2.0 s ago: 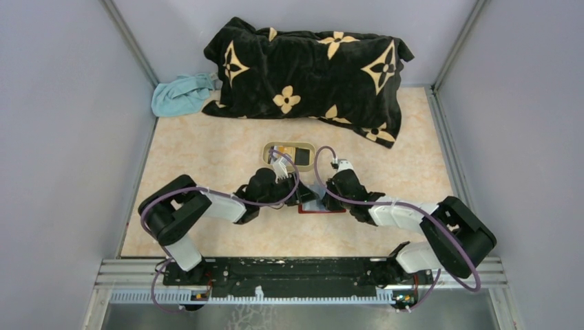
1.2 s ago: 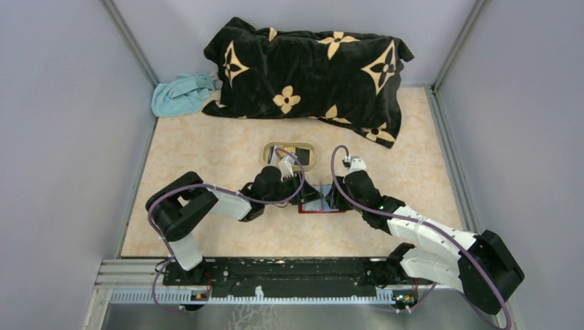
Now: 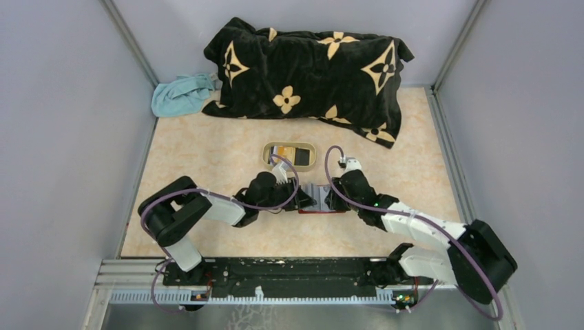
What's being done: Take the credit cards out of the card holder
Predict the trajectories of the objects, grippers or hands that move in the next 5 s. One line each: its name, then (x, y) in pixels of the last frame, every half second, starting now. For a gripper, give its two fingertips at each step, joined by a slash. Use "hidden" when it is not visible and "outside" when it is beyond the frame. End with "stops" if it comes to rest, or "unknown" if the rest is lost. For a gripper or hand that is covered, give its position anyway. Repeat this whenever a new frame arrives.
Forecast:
robot's left gripper: (312, 202)/(316, 202) (307, 193)/(307, 193) (310, 204)/(310, 204) (304, 210)/(304, 210) (305, 210)/(305, 210) (306, 207)/(306, 207) stops
robot's right gripper: (326, 199)/(330, 199) (319, 198)/(328, 198) (318, 197)/(327, 198) (314, 199)/(323, 200) (309, 201)/(317, 200) (311, 203)/(319, 203) (309, 202)/(316, 202) (307, 201)/(313, 201) (309, 201)/(315, 201) (311, 200)/(317, 200) (306, 201)/(311, 201)

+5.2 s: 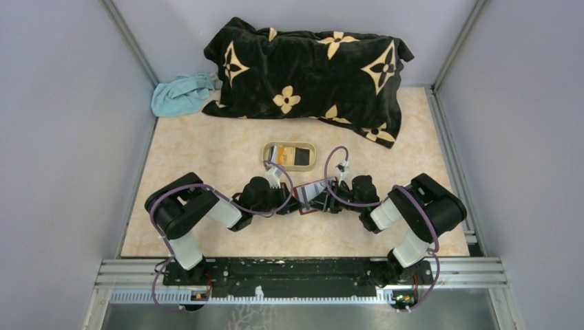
grey card with black stripe: (308, 197) (308, 197) (315, 194) (318, 190) (323, 178) (309, 155) (296, 150) (290, 152) stops
robot's left gripper: (303, 205)/(303, 205) (303, 205)/(303, 205) (303, 205)/(303, 205) (304, 205)/(304, 205) (299, 204)/(306, 205) (286, 195)/(293, 197) (268, 192)/(276, 192) (264, 193)/(273, 194) (266, 195)/(275, 196) (263, 194)/(272, 194) (266, 198)/(275, 198)
robot's right gripper: (307, 203)/(311, 204) (307, 203)/(309, 203) (312, 200)/(313, 200) (320, 197)/(320, 197) (326, 187)/(326, 187) (314, 162)/(314, 162) (295, 156)/(295, 156) (290, 157)/(296, 158) (294, 149)/(299, 150) (299, 156)/(299, 156) (301, 154)/(303, 154)

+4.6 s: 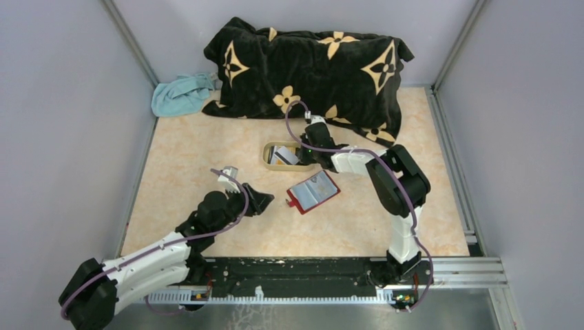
red card holder: (314, 191) (314, 191) (314, 191) (314, 192) (314, 194) (320, 193) (325, 191) (333, 188) (334, 188) (331, 189) (325, 191)
silver patterned card: (322, 186) (322, 186) (322, 186) (322, 187) (322, 190) (328, 190) (335, 188) (342, 185) (343, 184) (341, 187) (335, 191)
robot's left gripper: (263, 195)/(272, 195) (271, 199)/(279, 200) (294, 196)/(301, 197) (301, 194)/(308, 194) (302, 196)/(310, 196) (306, 198)/(313, 197) (314, 190)/(321, 189) (330, 181)/(338, 181) (338, 180)/(346, 179) (323, 193)/(332, 193) (317, 192)/(326, 192)
robot's right gripper: (298, 157)/(298, 157) (307, 146)/(308, 146) (333, 181)/(333, 181) (329, 189)/(329, 189) (327, 201)/(327, 201) (331, 196)/(331, 196) (340, 188)/(340, 188) (352, 186)/(352, 186) (359, 181)/(359, 181) (350, 188)/(351, 188) (346, 193)/(346, 193)

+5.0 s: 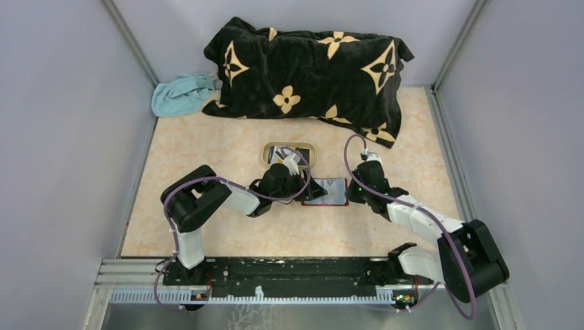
silver patterned card: (335, 191) (335, 191) (334, 191) (333, 191) (333, 190) (330, 190) (321, 192) (319, 192) (315, 191) (301, 176) (294, 154)
robot's left gripper: (317, 192)/(326, 192) (319, 191)/(328, 190) (322, 190)/(330, 190) (316, 193)/(325, 193) (321, 193)/(326, 194) (322, 194)/(322, 194) (314, 195)/(314, 195) (311, 196)/(312, 195) (306, 194)/(306, 194) (295, 184)/(295, 184) (288, 152)/(288, 152)
robot's right gripper: (346, 192)/(347, 193) (342, 192)/(343, 192) (338, 189)/(339, 189) (336, 189)/(336, 189) (335, 190)/(335, 190) (334, 190)/(334, 190) (332, 190)/(332, 190) stops

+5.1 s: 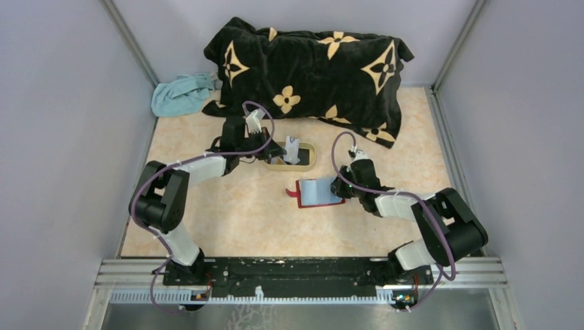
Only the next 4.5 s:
red card holder: (320, 192) (320, 192) (320, 192) (322, 192) (329, 194) (336, 195) (337, 196) (331, 196) (328, 196) (326, 196)
robot's left gripper: (285, 152)/(285, 152) (283, 157)/(283, 157) (285, 154)/(285, 154) (279, 158)/(283, 157) (304, 166)/(304, 166) (324, 198)/(324, 198) (323, 200)/(323, 200) (323, 201)/(323, 201) (309, 196)/(323, 201) (261, 180)/(280, 185)
robot's right gripper: (329, 187)/(330, 187) (328, 186)/(328, 186) (328, 186)/(328, 186) (330, 187)/(330, 187) (335, 188)/(344, 190) (344, 192)/(358, 195) (346, 199)/(358, 203) (344, 201)/(344, 201) (340, 194)/(359, 198) (338, 190)/(360, 193)

